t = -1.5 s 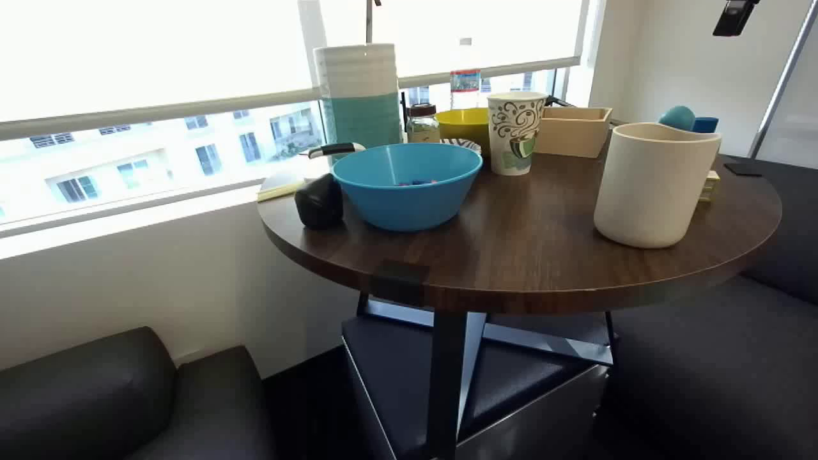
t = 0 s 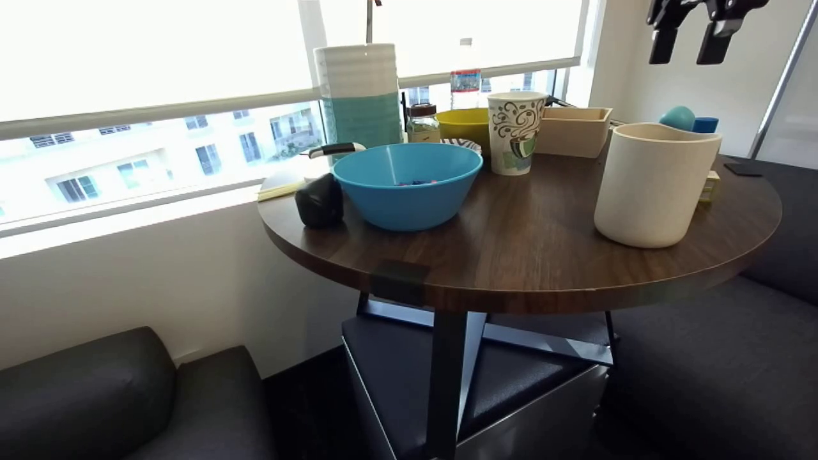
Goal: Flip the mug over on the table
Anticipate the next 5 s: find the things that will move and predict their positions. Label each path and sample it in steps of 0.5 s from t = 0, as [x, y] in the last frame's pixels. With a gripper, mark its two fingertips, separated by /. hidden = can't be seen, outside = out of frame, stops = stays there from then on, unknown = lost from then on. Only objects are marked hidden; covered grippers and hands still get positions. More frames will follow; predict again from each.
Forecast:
cream mug: [653, 185] [653, 185] [653, 185] [653, 185] [653, 185] [653, 185] [651, 183] [631, 167] [612, 151] [586, 148] [558, 149]
gripper: [660, 62]/[705, 64] [647, 75]/[703, 75] [620, 80]/[692, 72] [591, 115]/[671, 116] [591, 142]/[684, 146] [593, 162]/[665, 165] [602, 152]/[623, 152] [602, 131]/[607, 131] [586, 125]/[589, 124] [553, 142]/[555, 141] [532, 141]/[533, 140]

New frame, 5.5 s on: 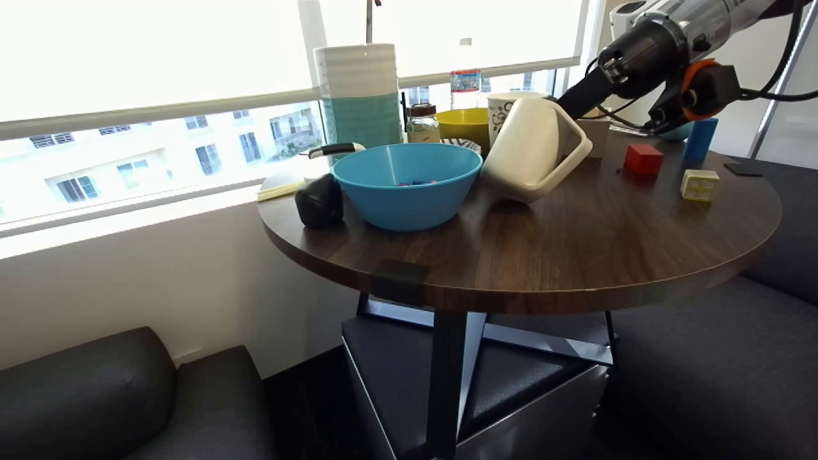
cream mug: [532, 149] [539, 162] [546, 175] [548, 180] [548, 180] [548, 180] [548, 180] [548, 180] [547, 169] [546, 149] [544, 128]
gripper: [529, 142]/[530, 141] [534, 158]/[538, 152] [552, 162]/[558, 151] [586, 146]/[599, 151] [568, 128]/[605, 146] [545, 134]/[607, 160] [528, 142]/[595, 169] [512, 157]/[576, 183] [509, 164]/[563, 187] [510, 147]/[561, 168] [521, 116]/[560, 128]

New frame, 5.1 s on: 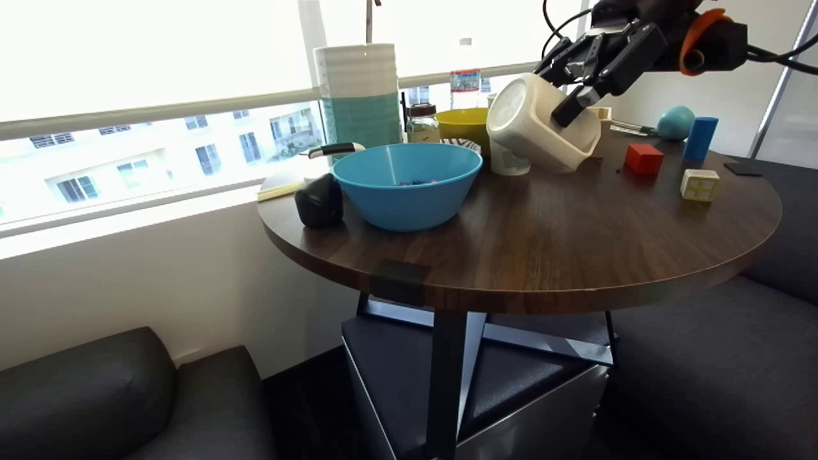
cream mug: [543, 123] [547, 130] [544, 125] [534, 142] [529, 156] [530, 155] [530, 154] [528, 165] [526, 177] [524, 177] [533, 173]
gripper: [522, 116]/[557, 125] [531, 127]/[559, 129] [533, 124]/[552, 120] [522, 140]/[543, 137] [514, 154]/[541, 154] [515, 153]/[546, 152] [518, 150]/[542, 150] [521, 148]/[545, 148] [523, 151]/[551, 152] [522, 150]/[543, 151] [545, 155]/[569, 162]

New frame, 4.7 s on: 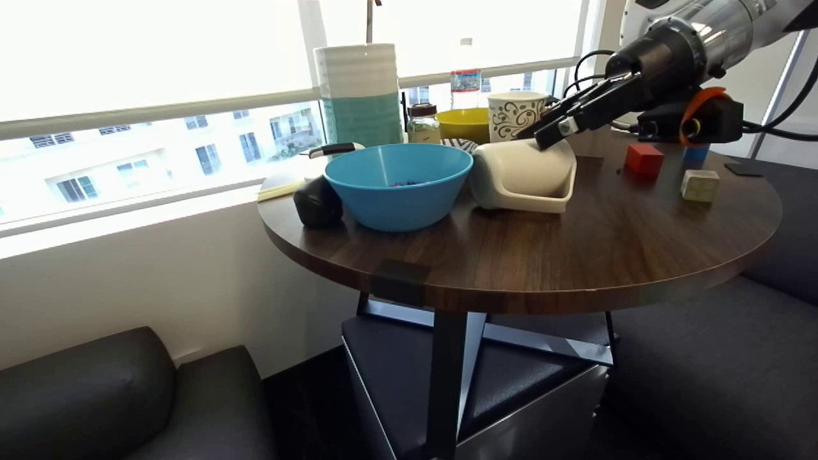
cream mug: [523, 175] [538, 173] [539, 172] [539, 172] [539, 172] [539, 172] [539, 161] [539, 150] [540, 138] [547, 132] [544, 142]
gripper: [523, 147]/[540, 148] [557, 162]/[583, 171] [583, 153]/[618, 168] [572, 125]/[631, 144] [535, 121]/[592, 145] [505, 136]/[551, 162] [500, 158]/[540, 181] [504, 151]/[540, 171] [509, 125]/[546, 134] [520, 123]/[561, 126] [519, 128]/[553, 132]

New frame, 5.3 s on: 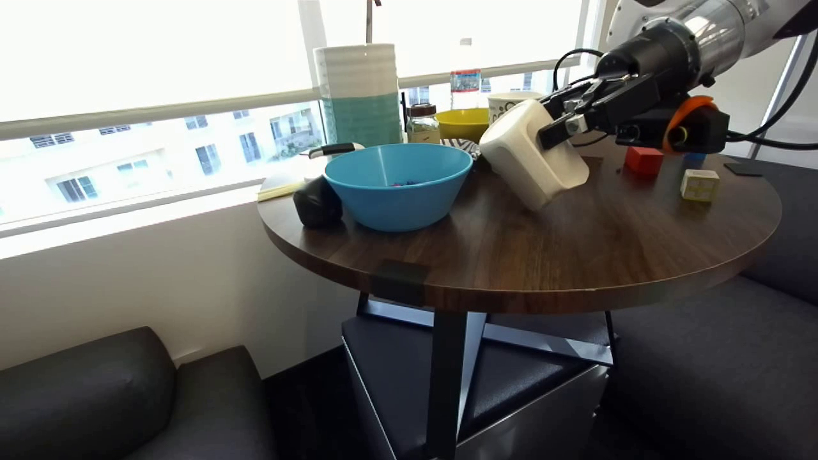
cream mug: [534, 152] [525, 158] [522, 158] [524, 156] [529, 155] [534, 154] [542, 156] [549, 159] stops
gripper: [511, 141]/[543, 146] [501, 145]/[534, 148] [501, 142]/[538, 145] [505, 147]/[539, 153] [507, 148]/[538, 154] [521, 148]/[554, 152] [530, 152]/[569, 156] [547, 159]/[585, 166] [572, 138]/[606, 146] [625, 83]/[671, 88] [645, 31]/[711, 24]

